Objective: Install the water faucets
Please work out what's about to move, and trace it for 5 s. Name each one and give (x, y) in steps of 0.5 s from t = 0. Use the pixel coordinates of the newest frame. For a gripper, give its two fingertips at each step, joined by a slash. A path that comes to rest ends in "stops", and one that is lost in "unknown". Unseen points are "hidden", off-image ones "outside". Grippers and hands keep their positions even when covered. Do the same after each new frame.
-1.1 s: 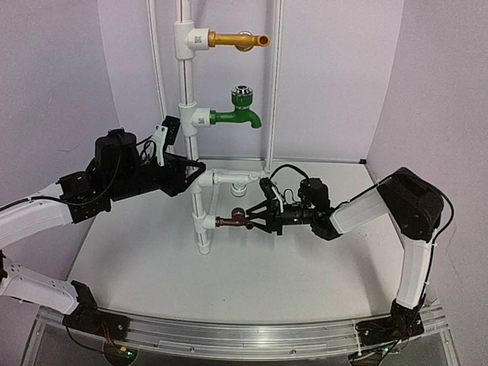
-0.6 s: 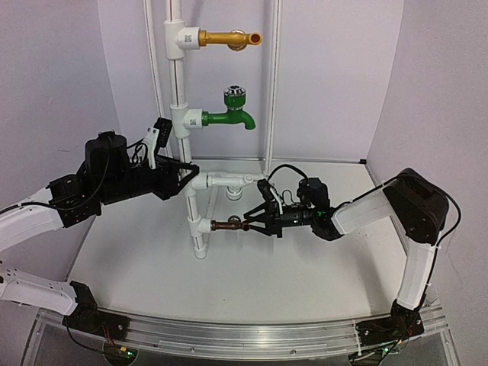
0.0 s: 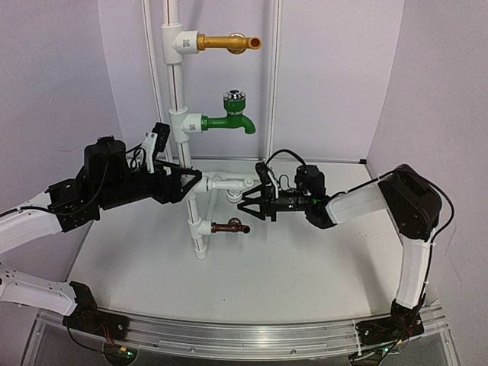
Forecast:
brown faucet: (232, 226) (234, 228) (235, 230) (236, 231) (236, 231) (236, 225) (236, 221) (237, 217) (234, 215) stops
white faucet: (233, 188) (236, 187) (237, 187) (237, 186) (237, 186) (237, 186) (237, 185) (238, 183) (235, 180) stops
robot's left gripper: (182, 169)/(200, 175) (196, 169)/(206, 173) (197, 169)/(207, 173) (196, 168)/(206, 172) (196, 168)/(206, 172) (196, 168)/(206, 171) (196, 168)/(206, 171) (197, 166)/(207, 169) stops
robot's right gripper: (239, 207)/(241, 198) (232, 219)/(232, 215) (237, 231)/(237, 228) (238, 238)/(238, 236) (233, 256)/(233, 256) (234, 236)/(234, 235) (232, 220)/(232, 218) (234, 212)/(234, 210) (232, 211)/(232, 207) (241, 216)/(242, 205) (238, 213)/(246, 202)

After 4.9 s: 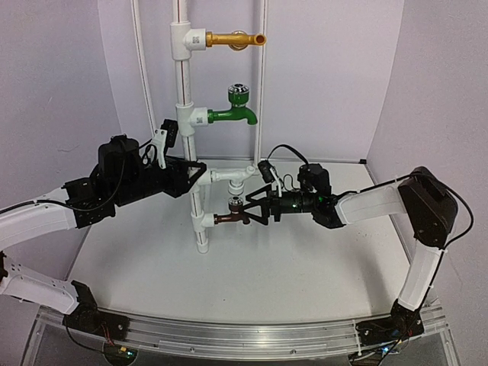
yellow faucet: (236, 40) (236, 40) (236, 38) (242, 41) stops
robot's left gripper: (194, 164)/(205, 167) (195, 164)/(205, 168) (194, 164)/(205, 167) (199, 167)/(209, 171) (201, 168)/(210, 172) (201, 167)/(210, 172) (201, 168)/(211, 172) (191, 173)/(215, 184) (166, 179)/(190, 189) (120, 188)/(149, 182) (105, 196)/(130, 183)
robot's right gripper: (239, 211)/(246, 200) (233, 218)/(238, 212) (233, 219)/(235, 217) (237, 226)/(238, 223) (233, 220)/(237, 218) (232, 214)/(234, 212) (232, 214)/(236, 214) (237, 208)/(244, 200) (266, 217)/(273, 204) (315, 174)/(329, 169) (352, 165)/(373, 162)

